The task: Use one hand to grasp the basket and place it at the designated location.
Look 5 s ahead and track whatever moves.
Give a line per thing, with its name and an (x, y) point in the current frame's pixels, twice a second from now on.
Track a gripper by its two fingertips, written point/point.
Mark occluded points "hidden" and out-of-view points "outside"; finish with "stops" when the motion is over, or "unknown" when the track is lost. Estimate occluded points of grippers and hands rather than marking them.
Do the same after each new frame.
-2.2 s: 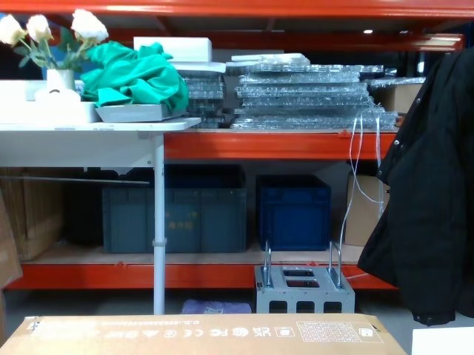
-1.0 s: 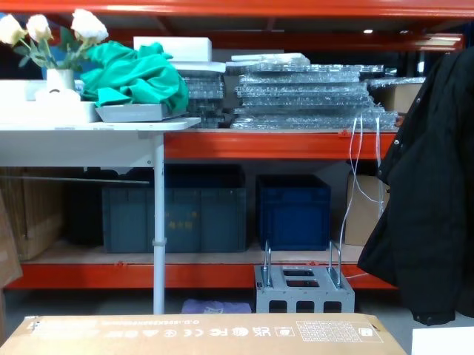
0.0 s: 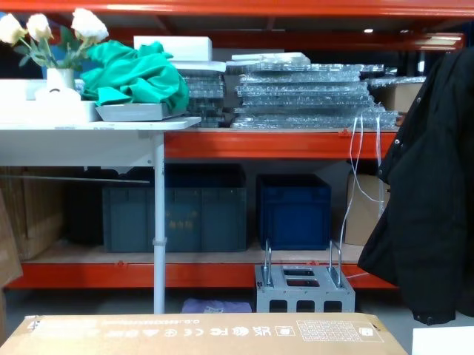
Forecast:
clear plastic basket with red handle: hidden hidden hidden hidden hidden hidden hidden (473, 189) (462, 190) (444, 193) (426, 207)

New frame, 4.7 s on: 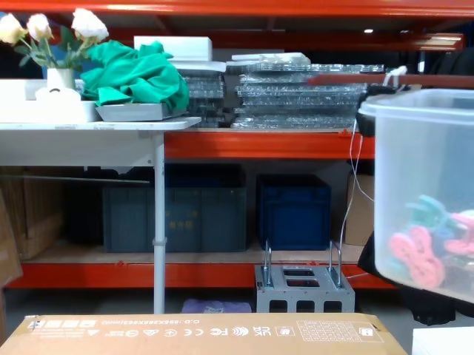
clear plastic basket with red handle: (437, 194) (418, 215) (400, 237) (381, 259) (341, 290) (315, 311) (300, 325) (296, 337) (294, 344) (293, 348) (295, 350)
black robot gripper: outside outside outside (440, 180)/(459, 192) (402, 239)/(422, 258) (371, 296)/(391, 318) (328, 339)/(341, 354) (318, 354)/(332, 354) (321, 354)/(334, 354) (318, 354)/(341, 354) (309, 354)/(336, 354)

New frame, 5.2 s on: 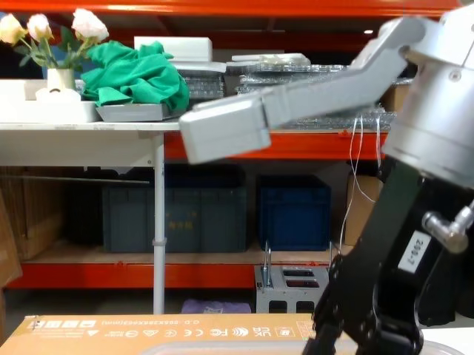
clear plastic basket with red handle: (296, 351) (296, 351) (296, 351) (296, 351) (296, 351) (296, 351) (296, 351) (296, 351) (296, 350) (290, 340) (278, 322)
black robot gripper: (306, 354)/(331, 354) (312, 291)/(329, 354) (315, 292)/(335, 354) (318, 293)/(341, 354) (320, 298)/(345, 354) (319, 320)/(342, 354) (319, 342)/(339, 354) (323, 354)/(338, 354) (327, 354)/(340, 354) (327, 354)/(337, 354) (329, 353)/(333, 354)

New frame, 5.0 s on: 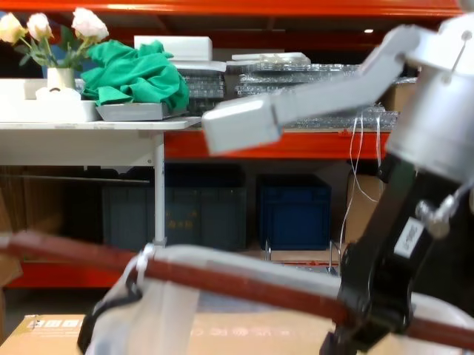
clear plastic basket with red handle: (278, 322) (300, 303) (337, 275) (376, 251) (412, 228) (433, 203) (455, 179) (472, 159) hidden hidden hidden
black robot gripper: (329, 353)/(333, 354) (348, 283)/(354, 292) (386, 225)/(390, 233) outside outside outside outside outside outside outside outside

